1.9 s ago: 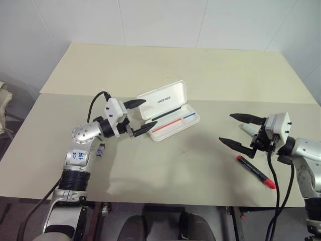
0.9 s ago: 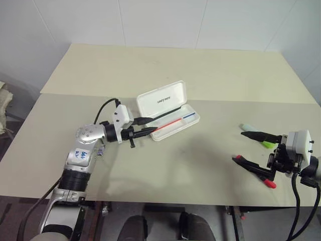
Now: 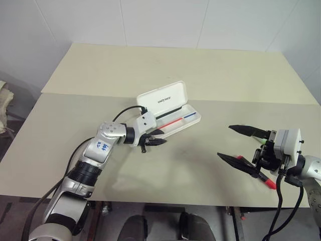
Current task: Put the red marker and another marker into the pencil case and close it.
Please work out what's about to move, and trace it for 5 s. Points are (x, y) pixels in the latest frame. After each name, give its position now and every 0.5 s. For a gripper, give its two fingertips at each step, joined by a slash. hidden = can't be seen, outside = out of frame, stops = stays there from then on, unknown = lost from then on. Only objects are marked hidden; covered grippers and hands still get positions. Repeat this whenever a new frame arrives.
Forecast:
white pencil case: (168, 110) (169, 111) (181, 115) (192, 130) (194, 134) (194, 134) (192, 134) stops
red and black marker: (256, 172) (256, 172) (259, 174) (259, 174) (259, 174) (259, 174) (258, 173) (257, 170) (254, 168) (228, 137) (190, 140)
left gripper: (165, 133)/(167, 141) (164, 136)/(166, 145) (165, 140)/(166, 142) (170, 152)/(170, 155) (172, 146)/(172, 157) (172, 132)/(172, 154) (153, 124)/(153, 149) (141, 118)/(142, 143) (131, 113)/(133, 139) (133, 115)/(136, 140) (133, 115)/(137, 140)
right gripper: (228, 127)/(217, 153) (228, 122)/(216, 149) (228, 119)/(216, 147) (228, 122)/(217, 150) (229, 126)/(218, 153) (229, 131)/(219, 156) (241, 142)/(233, 162) (247, 153)/(241, 164) (251, 161)/(246, 165) (225, 132)/(221, 139) (186, 135)/(184, 142)

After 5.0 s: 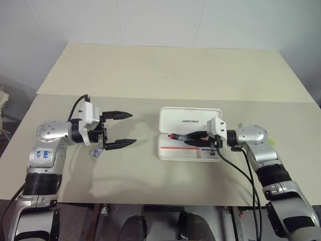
green highlighter: (257, 136) (255, 135) (258, 136) (257, 135) (258, 136) (250, 138) (218, 137) (197, 144) (185, 150) (180, 153) (180, 154)
left gripper: (133, 115)/(137, 140) (134, 116)/(139, 141) (139, 116)/(143, 141) (146, 116)/(149, 142) (146, 117)/(149, 142) (145, 118)/(148, 143) (145, 119)/(148, 144) (143, 121)/(147, 146) (143, 121)/(147, 146) (137, 121)/(143, 145) (122, 122)/(132, 143)
right gripper: (186, 135)/(184, 142) (181, 123)/(180, 146) (225, 125)/(219, 145) (262, 126)/(249, 136) (260, 132)/(250, 138) (252, 135)/(243, 140) (221, 134)/(215, 143) (199, 140)/(195, 151) (184, 145)/(182, 156) (181, 146)/(180, 159) (191, 140)/(192, 159)

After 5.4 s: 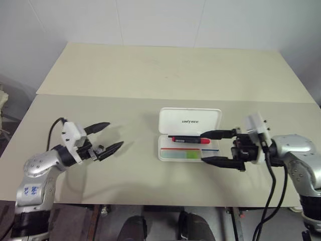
small purple-wrapped eraser: (98, 150) (98, 150) (100, 149) (111, 136) (142, 131) (181, 140) (208, 147) (220, 152) (218, 155) (214, 157) (214, 157)
left gripper: (110, 123)/(124, 142) (90, 139)/(109, 150) (96, 143)/(107, 149) (113, 131)/(118, 135) (146, 128)/(148, 132) (185, 139)/(186, 144) (212, 145)/(213, 150) (223, 149)/(224, 155) (221, 144)/(224, 159) (212, 136)/(215, 160) (165, 126)/(168, 141)
right gripper: (200, 135)/(201, 159) (218, 127)/(216, 151) (217, 127)/(215, 151) (215, 127)/(213, 150) (226, 131)/(222, 154) (244, 140)/(237, 162) (250, 142)/(241, 164) (244, 139)/(234, 161) (241, 138)/(231, 160) (237, 137)/(227, 159) (240, 133)/(231, 155)

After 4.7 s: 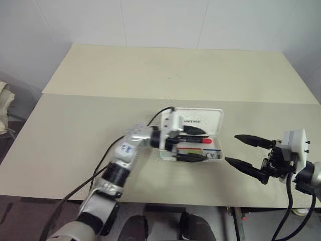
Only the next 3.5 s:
white pencil case: (192, 135) (194, 135) (194, 135) (194, 141) (195, 146) (193, 148) stops
left gripper: (206, 133)/(208, 158) (137, 122)/(140, 129) (152, 114)/(153, 116) (168, 126)/(169, 128) (183, 139)/(185, 141) (176, 140)/(178, 142) (158, 130)/(159, 134) (137, 120)/(140, 130)
right gripper: (234, 136)/(224, 158) (243, 132)/(236, 153) (259, 129)/(251, 148) (254, 131)/(245, 151) (248, 134)/(239, 154) (244, 132)/(235, 152) (241, 129)/(232, 149) (240, 126)/(231, 146)

